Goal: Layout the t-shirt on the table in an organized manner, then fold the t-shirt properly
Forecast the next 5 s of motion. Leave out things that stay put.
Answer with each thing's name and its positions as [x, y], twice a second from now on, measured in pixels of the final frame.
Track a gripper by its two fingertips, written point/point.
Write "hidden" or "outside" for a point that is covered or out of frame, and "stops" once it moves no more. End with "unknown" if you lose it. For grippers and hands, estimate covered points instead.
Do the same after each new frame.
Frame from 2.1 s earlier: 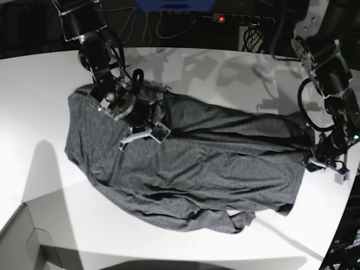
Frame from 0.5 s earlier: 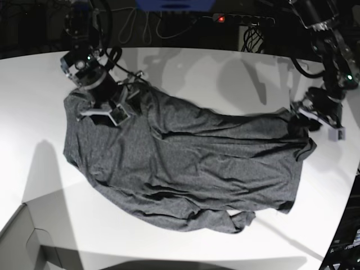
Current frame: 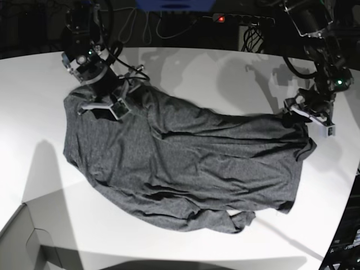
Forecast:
grey t-shirt: [183, 159] [183, 159] [188, 153] [192, 151] [195, 149] [197, 148] [198, 147] [197, 148] [194, 151] [192, 153] [188, 154]
robot's left gripper: [302, 120]/[285, 124] [293, 119]/[292, 119] [328, 139]/[328, 139] [331, 123]/[331, 123] [334, 124]/[326, 124] [351, 132]/[340, 133] [345, 126]/[335, 128] [343, 131]/[333, 132] [347, 125]/[337, 126] [338, 125]/[329, 126] [350, 119]/[340, 121]
robot's right gripper: [139, 106]/[123, 118] [139, 107]/[122, 119] [138, 108]/[122, 120] [138, 106]/[122, 118] [141, 92]/[122, 105] [132, 93]/[112, 105] [125, 85]/[106, 98] [117, 91]/[98, 101] [110, 100]/[91, 108] [103, 103]/[85, 111] [94, 107]/[76, 115]

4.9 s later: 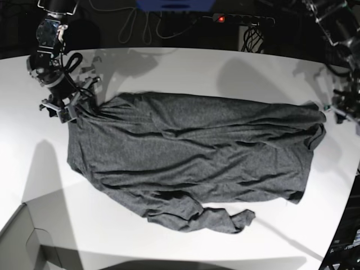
grey t-shirt: [188, 154] [187, 154] [187, 154] [187, 154] [187, 154] [188, 151] [191, 145] [190, 135] [189, 129] [189, 126] [189, 124]
robot's left gripper: [346, 121]/[336, 122] outside/[355, 122] [332, 100]/[309, 109] [318, 113]/[295, 120] [303, 124]/[299, 127] [305, 116]/[304, 116] [312, 114]/[310, 115] [318, 105]/[316, 105] [321, 102]/[320, 102] [321, 94]/[320, 94] [327, 92]/[317, 93]
robot's right gripper: [95, 107]/[76, 115] [83, 111]/[63, 119] [87, 97]/[67, 105] [86, 92]/[65, 100] [89, 103]/[69, 110] [103, 99]/[84, 106] [93, 91]/[92, 91] [82, 76]/[81, 76] [74, 66]/[74, 67] [76, 62]/[75, 63] [79, 62]/[76, 64]

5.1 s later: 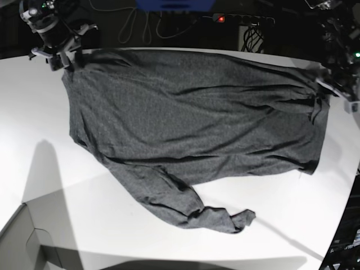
grey t-shirt: [189, 124] [189, 124] [189, 124] [189, 124] [190, 124] [190, 124] [190, 124] [190, 124] [190, 126] [191, 133] [190, 133]
robot's left gripper: [332, 94]/[321, 95] [359, 103]/[347, 107] outside/[346, 144] outside/[346, 139] [342, 169]/[324, 175] [300, 174]/[283, 179] [310, 172]/[294, 179] [307, 171]/[291, 178] [303, 179]/[302, 179] [315, 195]/[314, 196] [314, 199]/[313, 200]
robot's right gripper: [82, 64]/[74, 67] [69, 78]/[56, 82] [87, 133]/[69, 140] [114, 164]/[99, 170] [112, 161]/[108, 162] [112, 160]/[110, 160] [111, 160]/[110, 160] [111, 160]/[110, 160] [108, 160]/[107, 160] [96, 160]/[95, 160] [87, 170]/[85, 170]

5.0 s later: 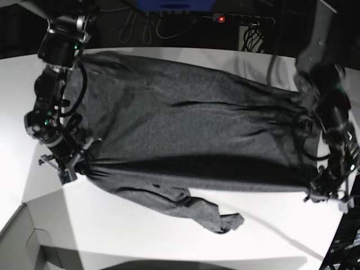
grey t-shirt: [190, 133] [185, 126] [182, 119] [181, 117] [180, 115] [178, 114] stops
robot's left gripper: [314, 199]/[313, 200] [321, 178]/[320, 179] [330, 148]/[329, 149] [328, 131]/[327, 131] [322, 116]/[321, 117] [324, 114]/[319, 118] stops
robot's right gripper: [87, 170]/[85, 170] [85, 153]/[84, 154] [89, 112]/[88, 113] [90, 98]/[89, 99] [92, 91]/[91, 92] [93, 83]/[91, 84] [74, 91]/[56, 99] [122, 153]/[106, 163] [159, 174]/[146, 180] [146, 173]/[133, 178] [150, 168]/[147, 169]

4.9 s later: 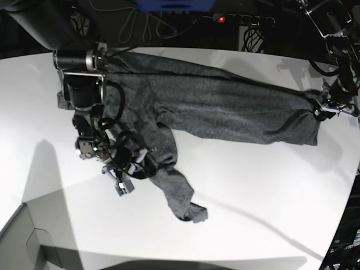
grey t-shirt: [177, 113] [176, 110] [182, 105] [185, 103] [185, 103] [185, 103] [185, 103] [185, 103] [187, 103] [191, 100] [188, 98]
robot's left gripper: [326, 113]/[317, 119] [326, 113]/[317, 119] [327, 115]/[318, 121] [327, 115]/[318, 121] [340, 113]/[330, 125] [328, 170]/[314, 179] [203, 168]/[181, 166] [202, 166]/[180, 164] [197, 164]/[197, 164] [299, 182]/[298, 182] [325, 146]/[325, 146]
robot's right gripper: [153, 168]/[146, 170] [152, 175]/[151, 176] [237, 124]/[237, 125] [239, 89]/[239, 90] [240, 88]/[238, 93] [204, 110]/[193, 121] [117, 121]/[105, 128] [101, 123]/[88, 128] stops

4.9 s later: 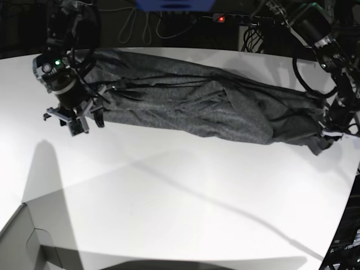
grey t-shirt: [188, 98] [188, 98] [188, 98] [188, 98] [188, 98] [187, 99] [195, 99] [204, 102] [202, 109] [180, 107] [166, 107]
robot's left gripper: [321, 147]/[321, 147] [328, 132]/[328, 132] [332, 123]/[321, 135] [319, 123]/[302, 133] [322, 115]/[303, 123] [307, 124]/[292, 129] [300, 125]/[297, 126] [318, 124]/[315, 125] [319, 135]/[315, 135] [269, 120]/[264, 120] [241, 125]/[236, 124]
robot's right gripper: [103, 124]/[89, 129] [88, 113]/[75, 117] [78, 100]/[64, 103] [81, 97]/[66, 101] [82, 98]/[67, 101] [80, 98]/[65, 101] [95, 94]/[79, 98] [102, 89]/[98, 90] [102, 106]/[98, 107] [91, 105]/[87, 106] [92, 106]/[89, 107]

